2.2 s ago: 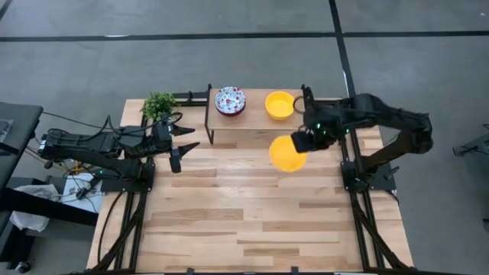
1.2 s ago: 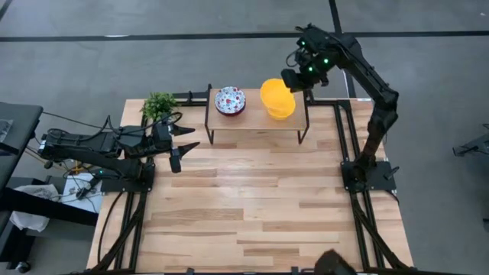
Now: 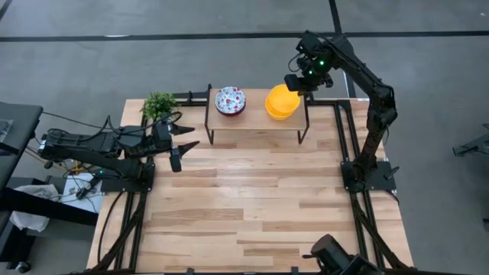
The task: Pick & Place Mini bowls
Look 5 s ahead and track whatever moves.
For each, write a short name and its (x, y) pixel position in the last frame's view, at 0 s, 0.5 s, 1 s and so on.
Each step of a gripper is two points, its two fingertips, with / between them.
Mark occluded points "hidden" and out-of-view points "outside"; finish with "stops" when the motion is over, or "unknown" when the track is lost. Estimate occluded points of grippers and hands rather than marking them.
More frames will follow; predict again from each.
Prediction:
robot's left gripper: (196, 129)/(200, 141) (196, 128)/(200, 140) (196, 128)/(200, 140) (196, 128)/(200, 140) (196, 128)/(200, 140) (196, 128)/(200, 140) (196, 128)/(200, 140) (196, 128)/(200, 140) (196, 128)/(200, 140) (186, 126)/(189, 138) (184, 134)/(187, 144)

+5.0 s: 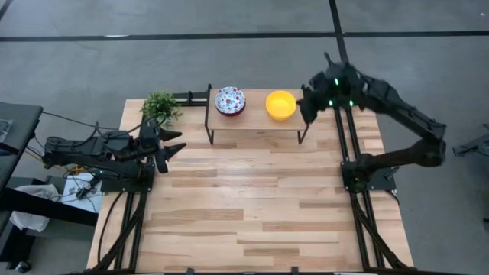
robot's left gripper: (184, 134)/(187, 144) (187, 137)/(190, 147) (190, 140)/(192, 150) (190, 140)/(192, 150) (190, 140)/(192, 150) (190, 141)/(192, 151) (192, 145)/(192, 156) (183, 142)/(184, 153) (187, 142)/(189, 152) stops
robot's right gripper: (296, 101)/(296, 101) (296, 132)/(296, 132) (302, 139)/(302, 139) (303, 143)/(303, 143) (312, 141)/(312, 141) (313, 150)/(313, 150) (318, 163)/(318, 163) (317, 168)/(317, 168) (309, 168)/(309, 168) (306, 160)/(306, 160) (306, 161)/(306, 161)

